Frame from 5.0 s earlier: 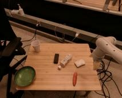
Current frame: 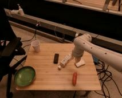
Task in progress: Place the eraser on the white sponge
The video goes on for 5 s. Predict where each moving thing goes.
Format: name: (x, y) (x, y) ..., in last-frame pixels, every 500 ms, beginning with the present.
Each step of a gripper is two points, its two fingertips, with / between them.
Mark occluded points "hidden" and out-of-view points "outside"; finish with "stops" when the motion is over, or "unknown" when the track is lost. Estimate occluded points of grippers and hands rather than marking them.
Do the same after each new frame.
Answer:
robot's right gripper: (76, 63)/(72, 57) (78, 63)/(73, 58) (81, 64)/(74, 56) (76, 60)/(66, 52) (65, 56)/(55, 51) (61, 56)/(55, 52) (61, 56)/(55, 52) (62, 56)/(56, 52) (63, 58)/(53, 52) (61, 57)/(51, 53) (60, 58)/(50, 54)

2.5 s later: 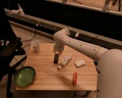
robot's right gripper: (61, 56)/(55, 52) (61, 56)/(55, 52) (62, 56)/(56, 52) (63, 58)/(53, 52) (61, 57)/(51, 53) (60, 58)/(50, 54) (61, 59)/(53, 56) (59, 59)/(54, 56) (58, 59)/(53, 57) (61, 59)/(55, 57) (60, 59)/(55, 57)

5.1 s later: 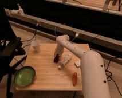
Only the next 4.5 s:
black rectangular eraser: (57, 58) (56, 58) (54, 55) (60, 55) (66, 54) (71, 54) (73, 55) (74, 55) (78, 58) (82, 61)
robot's right gripper: (60, 59)/(55, 57) (57, 57)/(56, 56) (55, 54)/(55, 54) (59, 52)/(59, 52) (67, 52)/(67, 51) (75, 54)/(74, 53) (77, 56)/(74, 52) (77, 55)/(76, 54) (82, 61)/(78, 54) (87, 66)/(83, 55)

